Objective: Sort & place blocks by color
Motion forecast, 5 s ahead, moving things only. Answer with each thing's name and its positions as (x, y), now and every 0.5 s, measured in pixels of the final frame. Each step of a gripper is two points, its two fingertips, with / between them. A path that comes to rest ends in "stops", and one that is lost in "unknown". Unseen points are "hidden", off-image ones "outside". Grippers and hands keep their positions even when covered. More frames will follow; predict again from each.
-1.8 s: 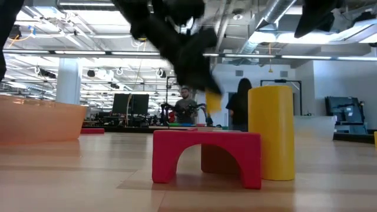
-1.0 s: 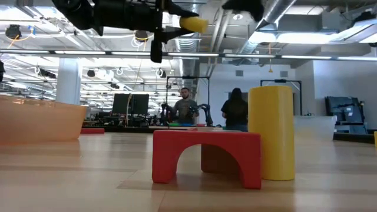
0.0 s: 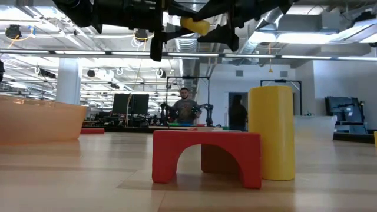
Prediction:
small yellow cylinder: (195, 25) (195, 26) (195, 26) (194, 21) (194, 25) (225, 46) (270, 77) (292, 109) hidden hidden hidden
robot's left gripper: (198, 28)/(200, 20) (198, 29)/(199, 21) (197, 30)/(199, 21) (198, 25)/(199, 16) (198, 26)/(199, 17) (188, 52)/(196, 26) (152, 72)/(166, 55) (156, 73)/(170, 54) (155, 74)/(168, 55) (138, 85)/(152, 73) (112, 84)/(124, 82)
robot's right gripper: (195, 19)/(200, 40) (197, 23)/(198, 31) (194, 5)/(197, 36) (187, 10)/(190, 39) (188, 16)/(190, 35) (213, 42)/(214, 51) (290, 79)/(295, 79) (290, 106)/(299, 105) (283, 106)/(299, 104) (272, 68)/(283, 76) (293, 49)/(305, 64)

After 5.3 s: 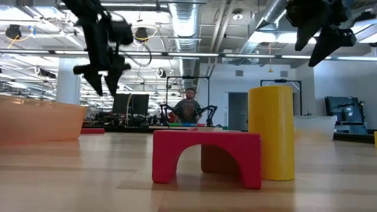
flat red rectangular block: (92, 131) (92, 131) (92, 131) (94, 130) (116, 113) (206, 25) (213, 16) (212, 21) (240, 31) (268, 42) (336, 3)
robot's left gripper: (101, 97)/(112, 97) (92, 115)/(98, 119) (91, 124)/(98, 127) (92, 133)/(98, 134) (113, 124)/(115, 124) (205, 26)/(206, 20) (210, 20)/(211, 13) (208, 24)/(210, 17) (208, 27)/(210, 20) (199, 39)/(206, 20) (173, 48)/(181, 33)
robot's right gripper: (298, 50)/(312, 65) (306, 51)/(321, 67) (312, 52)/(327, 68) (313, 52)/(327, 68) (319, 49)/(331, 66) (276, 29)/(283, 49) (227, 1)/(235, 19) (208, 21)/(221, 33) (211, 31)/(216, 35) (253, 41)/(255, 42) outside/(357, 3)

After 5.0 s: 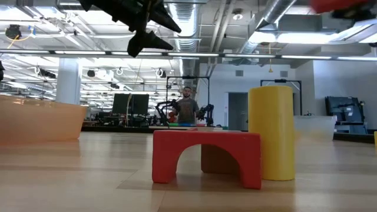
robot's left gripper: (173, 48)/(181, 33) (178, 53)/(184, 39) (181, 61)/(188, 48) (183, 65)/(190, 51) (140, 54)/(123, 27) (171, 56)/(141, 37) (231, 92)/(193, 90) (169, 92)/(132, 77) (111, 73)/(78, 49) (163, 94)/(147, 80) (193, 120)/(187, 115)
robot's right gripper: outside/(357, 3) outside outside outside outside outside outside outside outside outside outside

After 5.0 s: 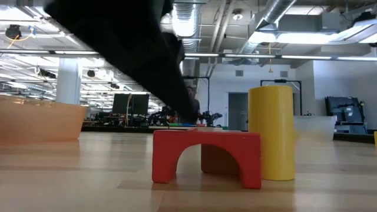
red arch block: (207, 158) (207, 158) (200, 135) (193, 112) (187, 94) hidden hidden hidden hidden hidden hidden
robot's left gripper: (193, 120)/(187, 115) (195, 132)/(192, 128) (200, 155)/(197, 159) (201, 154)/(202, 156) (181, 64)/(179, 56) outside outside outside outside (227, 14)/outside (216, 32)/(228, 8)

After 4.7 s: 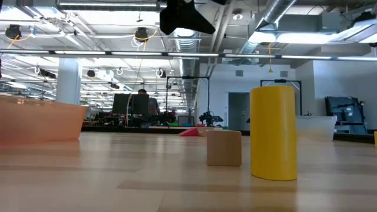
yellow arch block: (376, 140) (376, 140) (376, 140) (376, 140) (376, 140) (376, 140) (376, 140) (376, 140) hidden (353, 123) (313, 93)
robot's left gripper: (214, 33)/(225, 7) (225, 24)/outside (226, 26)/outside (179, 59)/(189, 36) (145, 69)/(157, 42) (168, 93)/(194, 70) (177, 102)/(205, 73) (165, 107)/(184, 83) (156, 112)/(169, 93) (152, 113)/(164, 95) (156, 111)/(170, 92)
robot's right gripper: outside outside outside outside outside/(372, 42) (361, 98)/(359, 98) outside/(372, 122) outside outside (363, 121)/(362, 122) (295, 79)/(299, 78)

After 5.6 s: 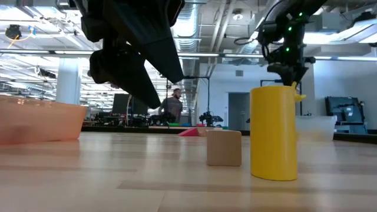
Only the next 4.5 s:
robot's left gripper: (158, 106)/(178, 82) (142, 111)/(157, 94) (150, 96)/(149, 89) (126, 76)/(110, 70) (28, 69)/outside outside outside outside outside outside
robot's right gripper: (287, 91)/(294, 88) (284, 94)/(294, 91) (270, 61)/(280, 67) (279, 22)/(282, 44) (249, 7)/(249, 45) outside/(235, 43) outside/(264, 31) outside/(265, 35) outside/(304, 26) outside

